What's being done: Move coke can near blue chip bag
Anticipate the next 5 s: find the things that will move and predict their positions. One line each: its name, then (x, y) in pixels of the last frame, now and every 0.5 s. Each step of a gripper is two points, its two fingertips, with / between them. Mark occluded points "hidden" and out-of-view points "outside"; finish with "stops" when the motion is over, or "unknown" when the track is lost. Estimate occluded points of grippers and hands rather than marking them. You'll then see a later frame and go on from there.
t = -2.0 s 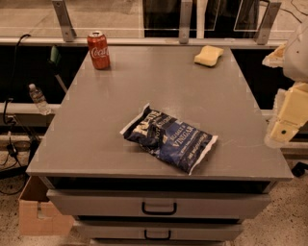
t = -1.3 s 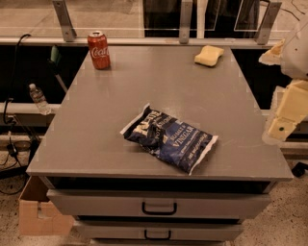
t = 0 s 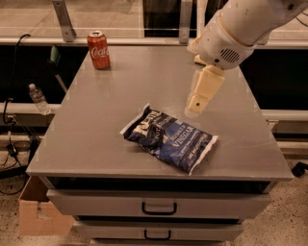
robot gripper: (191, 114)/(189, 49) (169, 102)/(174, 41) (142, 88)/(155, 37) (122, 78)/(141, 35) (112, 74)/(132, 37) (107, 70)/(126, 35) (92, 62)/(107, 35) (80, 56)/(95, 33) (79, 56)/(91, 35) (82, 56)/(92, 37) (83, 56)/(92, 38)

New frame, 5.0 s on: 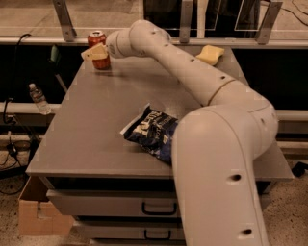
red coke can: (99, 50) (99, 48) (100, 47) (102, 35) (102, 26) (110, 33) (123, 38) (140, 48) (157, 59) (164, 73) (170, 86)
robot gripper: (83, 56)/(92, 38) (87, 53)/(93, 42) (89, 52)/(93, 42) (92, 41)/(96, 32) (90, 33)/(95, 24) (98, 40)/(103, 30) (110, 45)/(114, 35) (127, 55)/(130, 44) (143, 67)/(147, 55) (150, 82)/(153, 69) (156, 95)/(159, 82)

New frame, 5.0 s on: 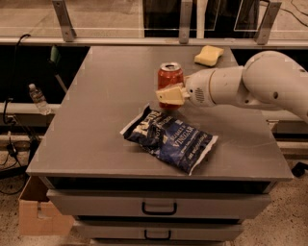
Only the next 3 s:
red coke can: (170, 86) (173, 91) (173, 94) stops
robot gripper: (156, 95)/(159, 82) (159, 101)/(161, 86) (158, 109)/(164, 83) (158, 115)/(169, 78) (164, 114)/(177, 74) (189, 86)/(213, 45) (218, 49)/(255, 2)

